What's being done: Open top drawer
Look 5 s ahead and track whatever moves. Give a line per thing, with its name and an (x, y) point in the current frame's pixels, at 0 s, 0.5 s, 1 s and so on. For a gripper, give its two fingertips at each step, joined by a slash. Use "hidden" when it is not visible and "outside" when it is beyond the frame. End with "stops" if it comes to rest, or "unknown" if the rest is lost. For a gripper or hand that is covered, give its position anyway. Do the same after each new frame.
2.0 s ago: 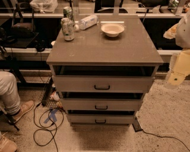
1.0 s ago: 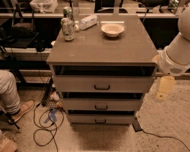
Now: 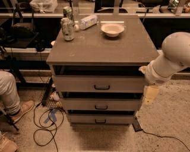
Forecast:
gray drawer with black handle: (103, 80) (103, 80) (103, 80) (103, 80) (103, 80) (103, 80) (103, 80) (103, 82) (104, 85) (104, 86) (104, 86)
robot gripper with yellow fingers: (139, 69)/(146, 105) (134, 71)/(140, 106) (129, 71)/(135, 105) (124, 69)/(131, 103) (119, 70)/(127, 101) (117, 72)/(123, 100) (119, 79)/(121, 96) (121, 82)/(123, 97) (123, 86)/(125, 97) (125, 89)/(127, 98) (125, 89)/(127, 98)

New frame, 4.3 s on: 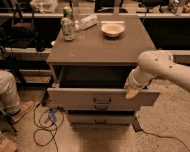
gray drawer with black handle: (104, 86) (104, 86) (104, 86) (104, 85) (104, 85) (104, 87) (104, 90) (104, 93) stops
robot gripper with yellow fingers: (125, 89)/(127, 98) (125, 89)/(127, 98) (124, 85)/(129, 102) (123, 79)/(132, 107) (125, 80)/(136, 111) (131, 88)/(137, 109) (135, 97)/(139, 109) (137, 102)/(140, 110) (137, 102)/(140, 110) (136, 98)/(142, 114) (135, 93)/(144, 118)

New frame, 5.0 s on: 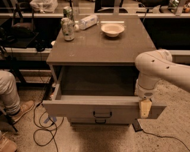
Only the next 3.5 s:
gray drawer with black handle: (104, 93) (104, 93) (104, 93) (104, 96) (104, 99) (104, 100) stops
robot gripper with yellow fingers: (135, 93)/(144, 118) (137, 93)/(148, 124) (140, 98)/(149, 125) (144, 108)/(149, 123) (147, 114)/(151, 124) (149, 115)/(152, 126) (150, 116)/(154, 127) (151, 110)/(158, 130)

